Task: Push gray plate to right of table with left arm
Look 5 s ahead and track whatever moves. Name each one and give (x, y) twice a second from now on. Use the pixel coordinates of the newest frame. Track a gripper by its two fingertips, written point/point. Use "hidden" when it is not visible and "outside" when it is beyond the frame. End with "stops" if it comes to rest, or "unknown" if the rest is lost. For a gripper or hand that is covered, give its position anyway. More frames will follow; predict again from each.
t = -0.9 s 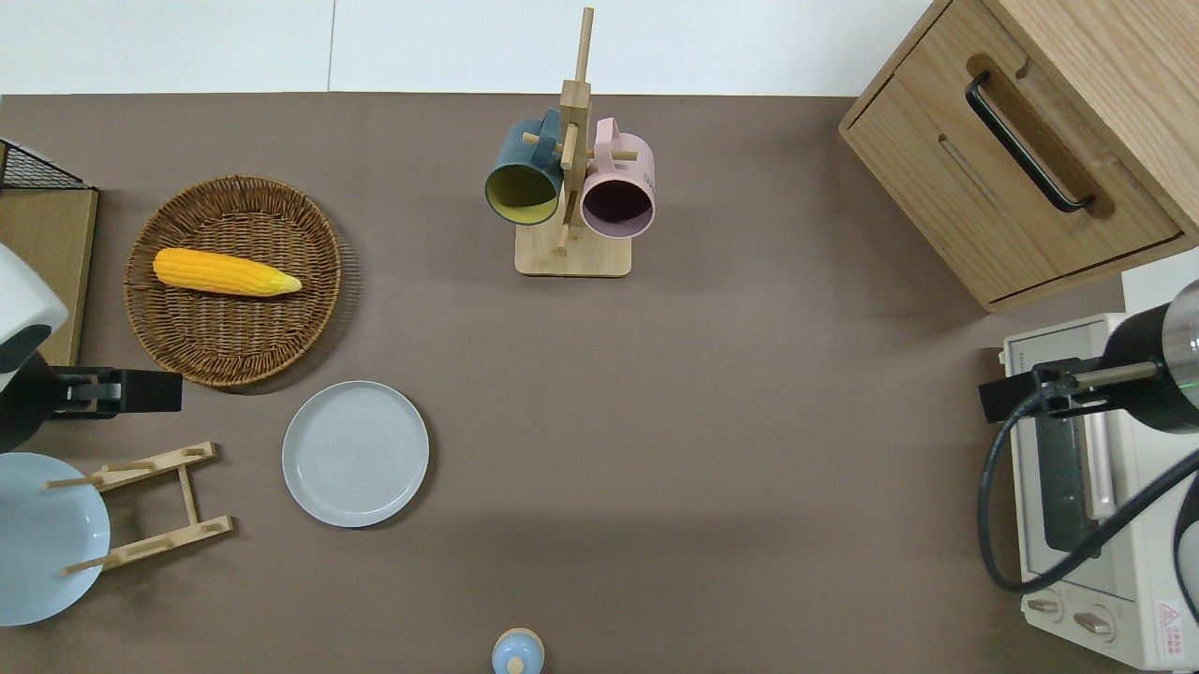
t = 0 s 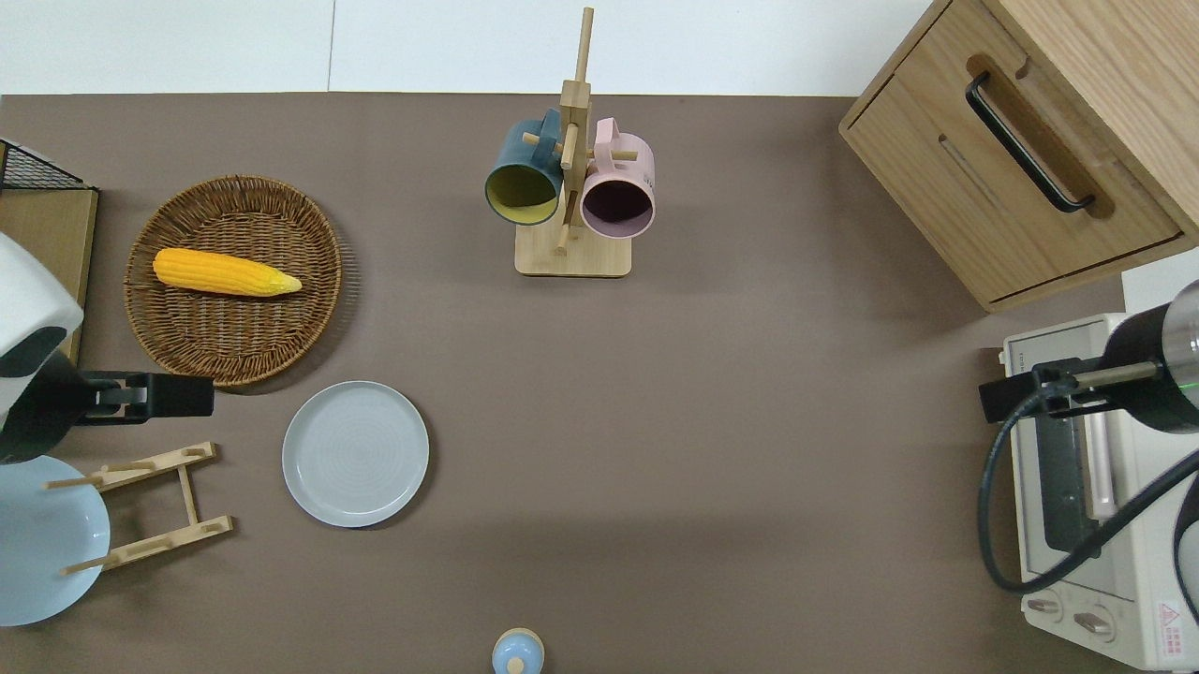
gray plate: (356, 453) (356, 453) (356, 453) (356, 453) (356, 453) (356, 453) (356, 453) (356, 453) (364, 453) (385, 452) (406, 451)
robot's left gripper: (206, 400)/(92, 406) (205, 406)/(92, 416) (212, 415)/(102, 428) (222, 430)/(114, 445) (228, 444)/(123, 460) (280, 454)/(193, 470) (309, 465)/(230, 479) (323, 457)/(251, 468) (311, 454)/(252, 462) (309, 462)/(280, 466) (320, 461)/(318, 461)

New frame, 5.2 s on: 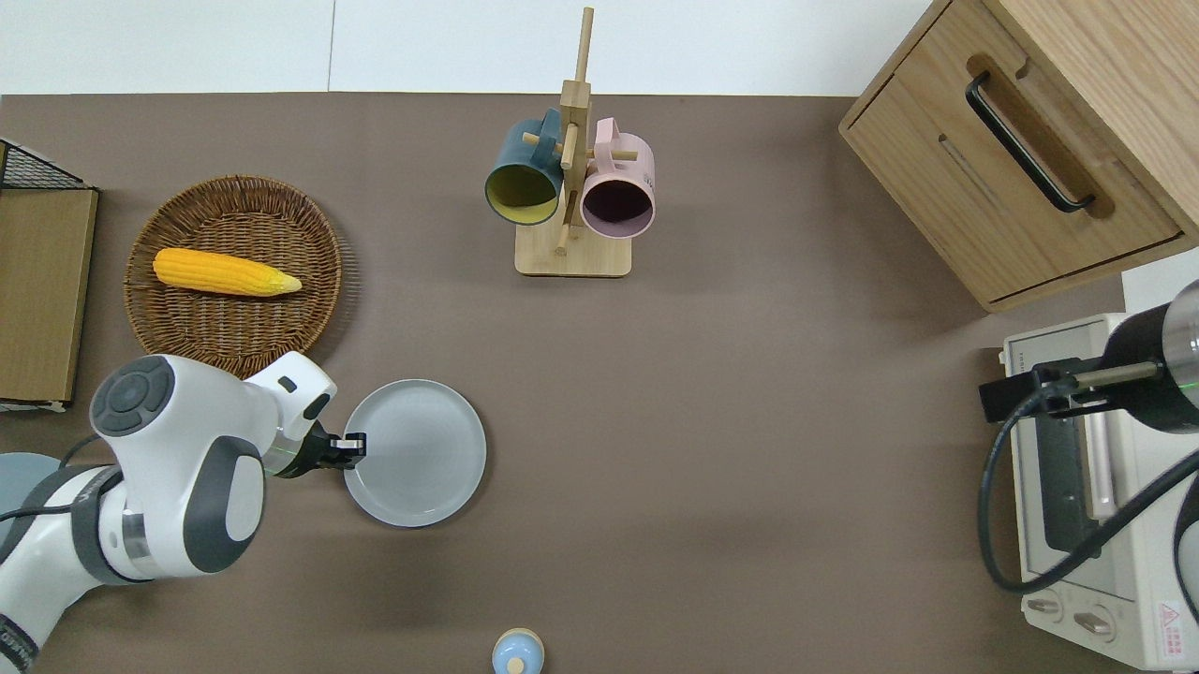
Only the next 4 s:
gray plate: (414, 451) (511, 458) (593, 459) (649, 463) (688, 468) stops
robot's left gripper: (351, 462)/(349, 463) (446, 469)/(444, 470) (535, 475)/(534, 475) (599, 482)/(597, 483) (627, 488)/(625, 488) (655, 479)/(621, 490) (597, 438)/(531, 452) (454, 418)/(377, 430) (336, 398)/(240, 420)

